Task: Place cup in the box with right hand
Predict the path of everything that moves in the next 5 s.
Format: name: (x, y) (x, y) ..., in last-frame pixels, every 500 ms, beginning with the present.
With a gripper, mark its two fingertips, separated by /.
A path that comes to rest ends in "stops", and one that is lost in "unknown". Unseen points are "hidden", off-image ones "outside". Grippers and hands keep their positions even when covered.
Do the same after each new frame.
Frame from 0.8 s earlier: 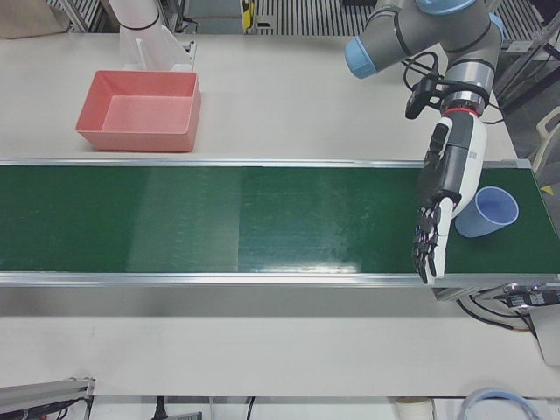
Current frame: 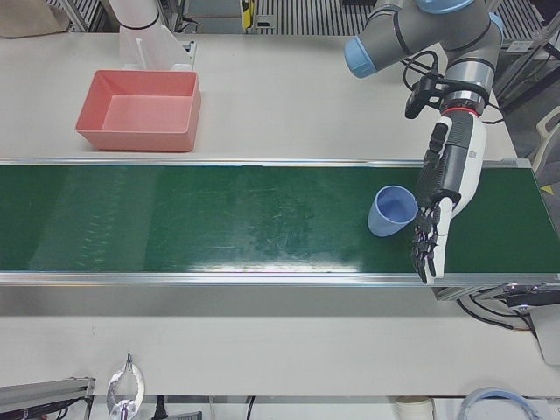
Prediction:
blue plastic cup: (392, 211) (338, 210) (283, 209) (228, 209) (172, 209) (118, 209) (66, 209) (14, 209) hidden hidden hidden
silver two-finger grabber: (128, 354)/(131, 354) (127, 356)/(130, 356) (127, 357)/(130, 357) (127, 358)/(130, 358) (127, 358)/(130, 358) (127, 359)/(130, 359) (126, 360)/(130, 360) (126, 360)/(130, 360) stops

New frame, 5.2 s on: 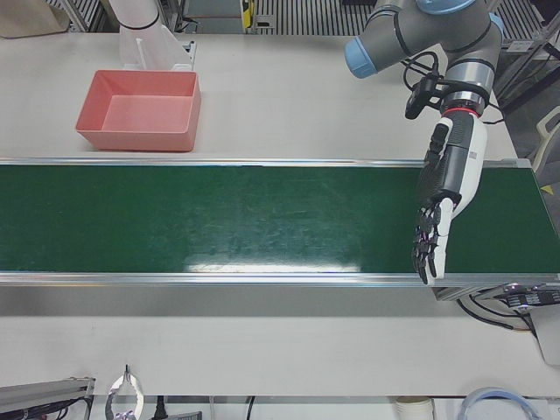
blue plastic cup: hidden hidden hidden hidden hidden (41, 57) (81, 77) (120, 96) stops
silver two-finger grabber: (125, 365)/(129, 365) (125, 366)/(128, 366) (125, 368)/(128, 368) (124, 369)/(128, 369) (124, 369)/(128, 369) (124, 369)/(128, 369) (124, 370)/(128, 370) (124, 370)/(128, 370) (124, 369)/(128, 369) (113, 372)/(123, 370) (104, 374)/(120, 371)

